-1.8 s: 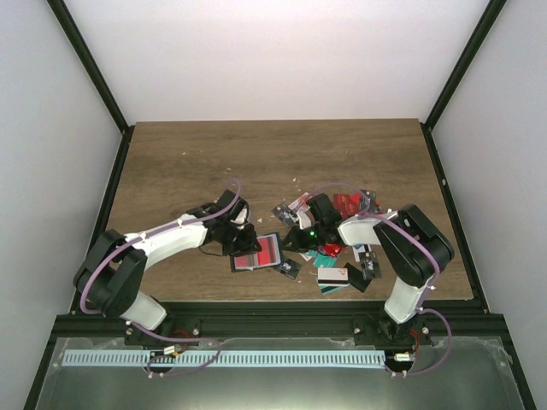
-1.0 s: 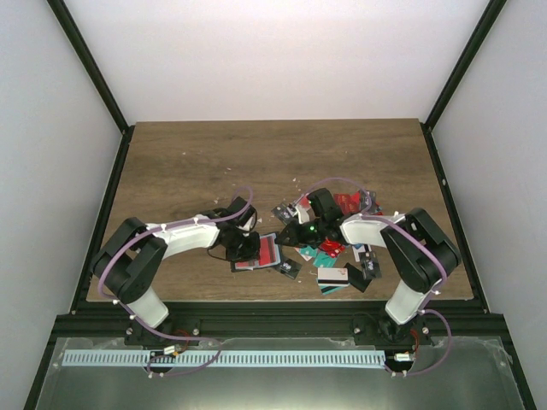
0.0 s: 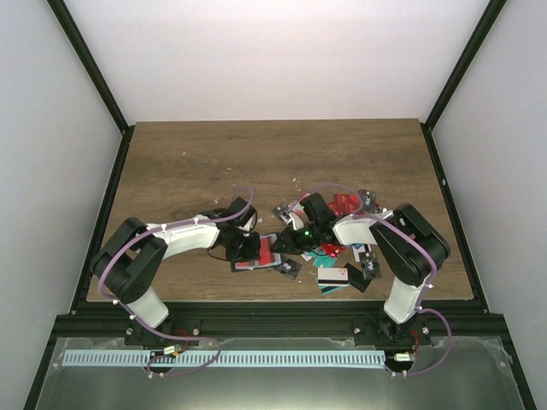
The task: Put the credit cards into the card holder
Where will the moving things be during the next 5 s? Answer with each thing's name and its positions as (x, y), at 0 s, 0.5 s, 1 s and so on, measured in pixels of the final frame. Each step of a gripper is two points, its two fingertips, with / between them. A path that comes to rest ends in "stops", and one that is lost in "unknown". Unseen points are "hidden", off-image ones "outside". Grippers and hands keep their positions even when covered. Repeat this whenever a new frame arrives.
robot's left gripper: (259, 258)/(259, 258) (257, 257)/(257, 257) (235, 246)/(238, 245) (232, 244)/(236, 243) (237, 242)/(240, 241) (215, 265)/(218, 264) (223, 264)/(226, 263) (222, 267)/(224, 266) (229, 250)/(230, 250) (283, 241)/(284, 241) (289, 252)/(290, 252)
robot's right gripper: (270, 250)/(274, 251) (265, 250)/(269, 250) (241, 251)/(247, 250) (259, 219)/(276, 217) (269, 241)/(283, 243) (254, 249)/(268, 252) (239, 250)/(252, 252) (229, 249)/(241, 251) (247, 216)/(263, 218) (320, 245)/(349, 258) (327, 260)/(349, 270)

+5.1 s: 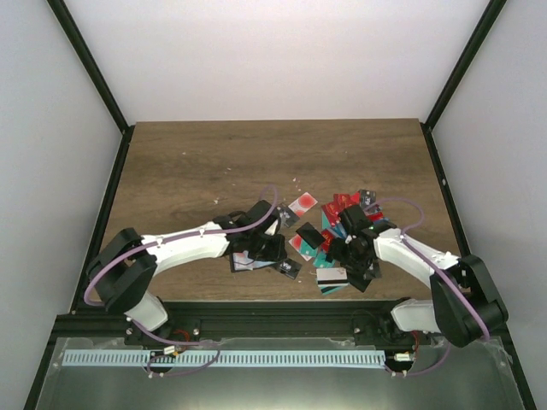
white card with black stripe: (332, 277) (314, 287) (306, 293) (305, 293) (304, 292) (301, 292) (298, 292) stops
teal card with black stripe: (332, 283) (317, 290) (308, 296) (308, 296) (308, 296) (305, 295) stops
robot's left gripper: (285, 255)/(286, 255) (275, 260)/(276, 260) (289, 257)/(290, 257) (303, 273)/(304, 273) (303, 279)/(304, 280) stops
robot's right gripper: (326, 260)/(346, 269) (302, 276)/(321, 282) (310, 284)/(331, 292) (312, 301)/(328, 312) (307, 297)/(315, 306) (305, 296)/(309, 301) stops

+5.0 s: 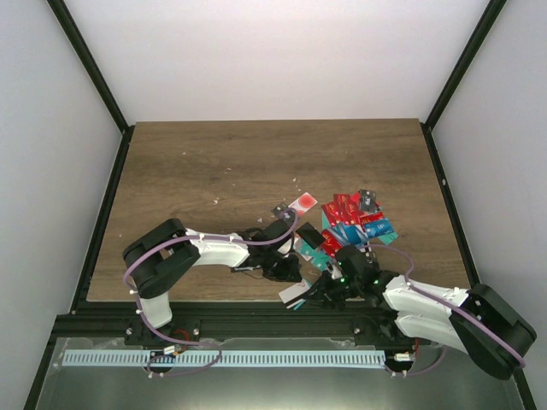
white card with black stripe: (296, 294) (292, 288) (293, 278) (288, 264) (282, 253) (282, 250) (281, 252) (272, 248) (264, 245) (264, 243) (262, 240)
teal card with black stripe: (301, 294) (295, 289) (296, 278) (291, 265) (286, 255) (287, 252) (286, 254) (294, 276) (301, 297) (300, 293) (298, 284)
robot's left gripper: (299, 281)/(300, 281) (300, 279)/(301, 279) (293, 268)/(296, 268) (263, 252)/(273, 250) (256, 258)/(263, 255) (266, 257)/(267, 256) (265, 255)/(266, 255) (252, 249)/(253, 249) stops
robot's right gripper: (303, 296)/(306, 299) (300, 290)/(300, 291) (300, 280)/(300, 280) (299, 267)/(299, 267) (295, 259)/(295, 259) (295, 255)/(295, 255) (295, 256)/(295, 256) (300, 270)/(300, 270) (308, 301)/(309, 301) (309, 297)/(309, 297) (303, 281)/(313, 287)

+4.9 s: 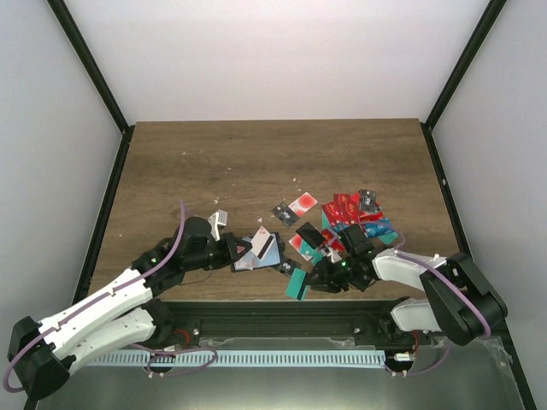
white card with black stripe: (262, 243) (262, 224) (267, 207) (270, 199) (272, 207) (275, 220) (274, 222) (248, 235) (245, 250) (249, 252) (253, 252)
robot's left gripper: (251, 246)/(251, 246) (250, 231)/(250, 231) (256, 211)/(256, 211) (258, 208)/(258, 207) (244, 209)/(252, 205) (257, 220)/(262, 221) (270, 220)/(270, 220) (243, 235)/(244, 235) (243, 250)/(243, 250) (248, 252)/(248, 252) (251, 251)/(251, 251)
robot's right gripper: (304, 282)/(311, 287) (292, 246)/(303, 252) (278, 201)/(281, 209) (276, 199)/(276, 199) (277, 209)/(278, 209) (282, 221)/(282, 221) (282, 220)/(282, 220) (278, 227)/(282, 229) (275, 246)/(280, 247) (277, 252)/(282, 253) (277, 253)/(281, 254)

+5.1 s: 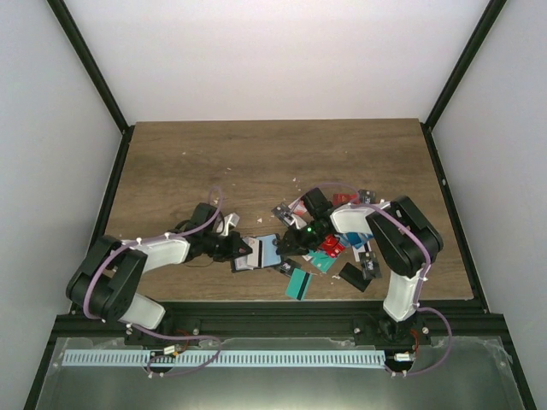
white card with black stripe: (253, 252) (256, 250) (258, 250) (262, 250) stops
robot's left gripper: (251, 251)/(252, 251) (254, 248)/(254, 248) (255, 248)/(256, 248) (260, 249)/(260, 249) (262, 252)/(263, 251) (260, 254)/(268, 250) (257, 251)/(263, 248) (260, 253)/(260, 253) stops
robot's right gripper: (277, 253)/(281, 255) (277, 254)/(281, 255) (276, 254)/(280, 255) (275, 253)/(279, 255) (275, 253)/(279, 255) (280, 248)/(286, 250) (280, 243)/(285, 245) (274, 246)/(280, 249) (271, 252)/(279, 255) stops

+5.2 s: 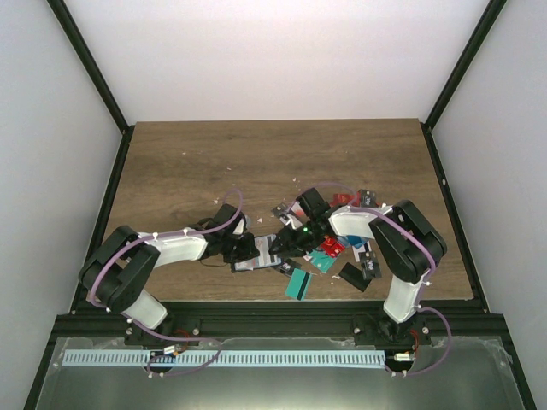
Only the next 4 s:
white card with black stripe: (266, 251) (263, 248) (253, 251) (245, 254) hidden hidden hidden hidden hidden
robot's left gripper: (258, 254)/(259, 254) (256, 254)/(257, 254) (231, 240)/(233, 239) (234, 249)/(237, 249) (278, 271)/(281, 271) (292, 280)/(294, 280) (298, 290)/(301, 290) (296, 279)/(299, 280) (292, 283)/(295, 283)
robot's right gripper: (269, 253)/(277, 256) (263, 254)/(270, 257) (238, 257)/(245, 258) (261, 244)/(272, 245) (300, 276)/(316, 283) (301, 295)/(316, 305) (300, 295)/(312, 305) stops

